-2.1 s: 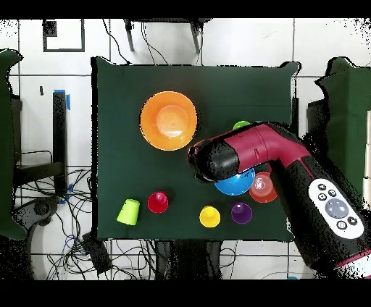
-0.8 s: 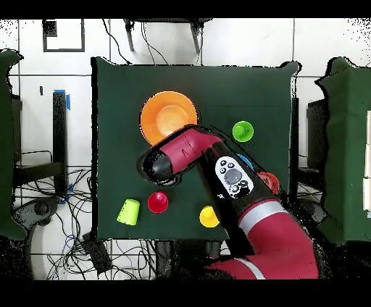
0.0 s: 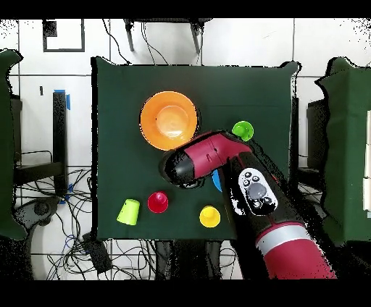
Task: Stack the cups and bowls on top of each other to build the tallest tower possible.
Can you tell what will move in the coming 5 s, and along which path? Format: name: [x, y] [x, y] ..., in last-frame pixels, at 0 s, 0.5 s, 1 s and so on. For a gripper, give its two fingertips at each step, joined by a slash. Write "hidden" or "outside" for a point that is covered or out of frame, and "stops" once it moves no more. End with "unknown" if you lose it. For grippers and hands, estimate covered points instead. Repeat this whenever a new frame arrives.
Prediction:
blue bowl: [234, 173] [234, 173] [234, 173] [233, 173] [222, 172] [219, 171] [222, 173] [227, 184] [230, 191] stops
purple cup: hidden hidden [241, 213] [241, 213] [241, 213] [241, 213] [241, 213] [242, 215] [248, 219] [251, 221] hidden
gripper: [191, 165]/[202, 166] [201, 170]/[212, 171] [210, 173]/[221, 174] [213, 171]/[224, 172] [211, 168]/[221, 169] [212, 166]/[222, 168] [217, 166]/[227, 168] [218, 165]/[228, 166] [218, 156]/[229, 159] [217, 155]/[227, 158] [209, 163]/[219, 165]

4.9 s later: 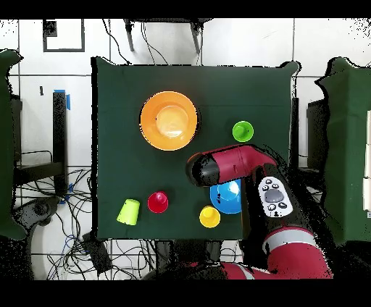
blue bowl: [231, 192] [231, 192] [231, 192] [233, 193] [234, 194] [235, 197] [235, 198] hidden [228, 188] [226, 169] [216, 143]
gripper: [210, 161]/[220, 164] [203, 176]/[213, 178] [205, 181]/[215, 184] [208, 186]/[218, 188] [212, 190]/[222, 192] [211, 198]/[220, 200] [219, 200]/[219, 200] [218, 199]/[218, 199] [209, 191]/[209, 191] [203, 156]/[203, 156] [195, 133]/[195, 133]

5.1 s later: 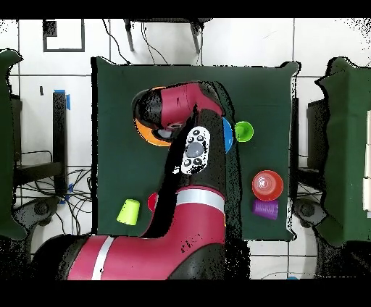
blue bowl: [213, 135] hidden hidden [190, 155] [187, 145] [178, 136] [170, 133] [166, 128] [159, 117] stops
gripper: [194, 132]/[194, 132] [185, 131]/[185, 131] [179, 137]/[179, 137] [179, 148]/[179, 148] [176, 133]/[176, 133] [166, 121]/[166, 121] [158, 118]/[158, 118] [153, 114]/[153, 114] [143, 107]/[153, 114] [144, 108]/[154, 115] [151, 115]/[161, 122]

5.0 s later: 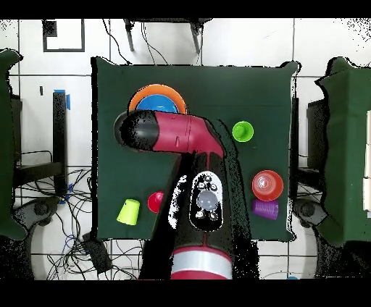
gripper: [153, 118]/[163, 126] [159, 134]/[169, 142] [162, 147]/[172, 155] [182, 157]/[192, 165] [194, 164]/[203, 172] [189, 168]/[199, 175] [189, 180]/[199, 187] [214, 186]/[224, 193] [221, 196]/[231, 201] [223, 199]/[234, 204] [230, 191]/[240, 196]

